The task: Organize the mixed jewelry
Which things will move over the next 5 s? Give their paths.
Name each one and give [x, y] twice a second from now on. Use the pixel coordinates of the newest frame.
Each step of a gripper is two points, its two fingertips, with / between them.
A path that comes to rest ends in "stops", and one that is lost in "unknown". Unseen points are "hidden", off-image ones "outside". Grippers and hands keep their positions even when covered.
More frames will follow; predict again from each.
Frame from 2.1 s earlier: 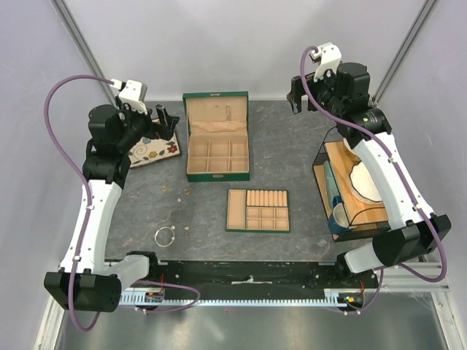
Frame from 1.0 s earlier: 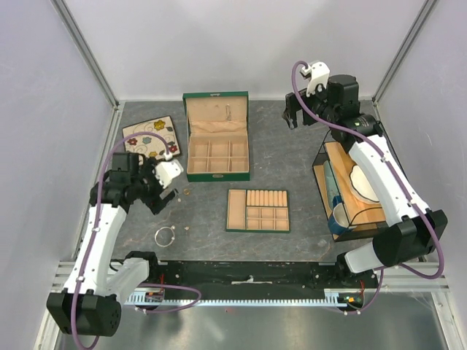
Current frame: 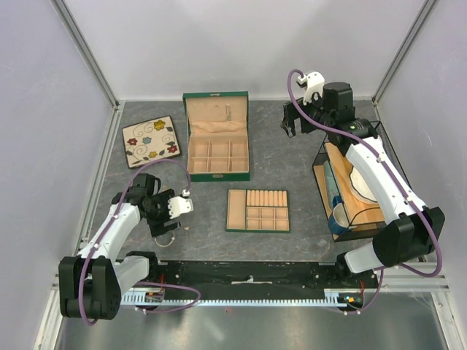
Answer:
silver bangle bracelet: [165, 236] [165, 236] [166, 235] [171, 218] [185, 177] [211, 150] [227, 147] [236, 156] [238, 163] [238, 166] [238, 167]
robot's left gripper: [164, 210]/[168, 231] [164, 212]/[168, 231] [167, 220]/[168, 230] [169, 219]/[169, 219] [182, 156]/[182, 156] [206, 140]/[206, 140] [224, 141]/[224, 141] [233, 148]/[233, 148] [233, 157]/[233, 157] [235, 161]/[235, 161] [235, 162]/[236, 163]
robot's right gripper: [282, 124]/[304, 114] [282, 125]/[304, 114] [282, 125]/[304, 114] [282, 127]/[304, 117] [283, 127]/[305, 117] [284, 127]/[306, 117] [285, 130]/[308, 121] [287, 130]/[310, 121] stops

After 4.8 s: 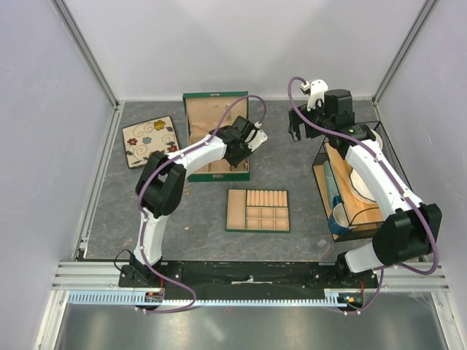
robot's left gripper: [235, 162]/[235, 162] [233, 162]/[235, 165] [232, 151]/[236, 156] [198, 140]/[209, 150] [170, 179]/[181, 191] [178, 192]/[186, 204] [177, 193]/[184, 203] [179, 194]/[184, 202] [179, 196]/[183, 202] [180, 200]/[182, 201] [181, 202]/[181, 202]
robot's right gripper: [290, 129]/[313, 120] [290, 130]/[313, 121] [291, 129]/[314, 120] [290, 132]/[312, 122] [283, 135]/[304, 124] [281, 137]/[302, 126] stops

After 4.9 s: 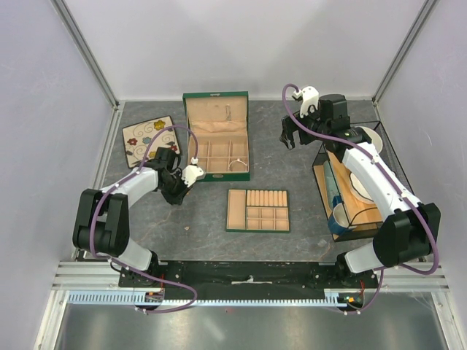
robot's left gripper: [180, 202]/[181, 202] [194, 194]/[194, 195] [233, 194]/[233, 195] [249, 211]/[249, 211] [255, 221]/[255, 222] [255, 225]/[255, 226] [253, 226]/[253, 227] [253, 223]/[253, 227] [250, 210]/[250, 215] [204, 206]/[206, 212] [187, 225]/[189, 231]

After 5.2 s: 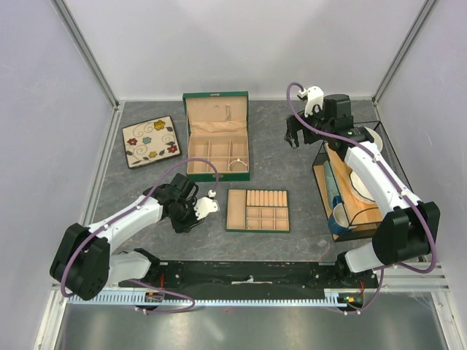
robot's left gripper: [187, 225]/[189, 231] [188, 225]/[189, 230] [189, 227]/[189, 227] [200, 215]/[200, 215] [234, 201]/[234, 201] [251, 211]/[251, 211] [256, 216]/[256, 216] [255, 215]/[255, 215] [254, 213]/[255, 216] [254, 207]/[255, 211] [211, 186]/[213, 190]

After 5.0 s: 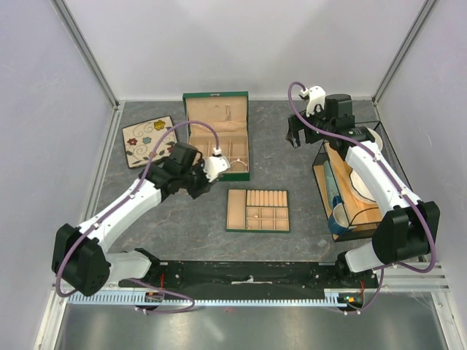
gold ring: [187, 192] hidden hidden hidden hidden hidden hidden hidden [221, 171] [222, 174] [222, 182]
robot's left gripper: [208, 186]/[210, 190] [188, 192]/[190, 196] [190, 191]/[193, 194] [188, 190]/[191, 193] [188, 191]/[190, 194] [188, 192]/[190, 195] [190, 194]/[190, 194] [202, 191]/[202, 191] [219, 175]/[219, 175] [224, 171]/[224, 171] [223, 179]/[223, 179]
robot's right gripper: [287, 137]/[308, 127] [287, 137]/[308, 127] [287, 138]/[307, 129] [287, 139]/[307, 130] [287, 139]/[307, 130] [287, 139]/[307, 130] [287, 139]/[307, 130] [280, 142]/[299, 131] [263, 154]/[272, 136] [245, 173]/[246, 154] [231, 181]/[230, 166]

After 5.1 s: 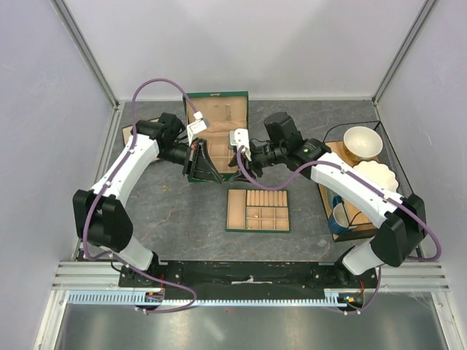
gold ring: [222, 183] [223, 184] [223, 185] [223, 185] [223, 185] [223, 185] [223, 186] [223, 182] [225, 167] [229, 149] [232, 131]
robot's left gripper: [222, 181]/[222, 181] [222, 182]/[222, 182] [222, 183]/[222, 183] [222, 183]/[222, 183] [222, 184]/[222, 184] [222, 184]/[222, 184] [222, 184]/[222, 184] [220, 175]/[219, 176] [214, 165]/[214, 169] [221, 142]/[222, 146] [227, 131]/[228, 134]
robot's right gripper: [229, 180]/[229, 166] [224, 185]/[222, 173] [223, 186]/[222, 178] [224, 185]/[223, 178] [224, 185]/[223, 180] [223, 185]/[222, 181] [223, 185]/[223, 185] [223, 185]/[223, 185] [233, 154]/[233, 154] [236, 126]/[236, 126] [237, 127]/[237, 127]

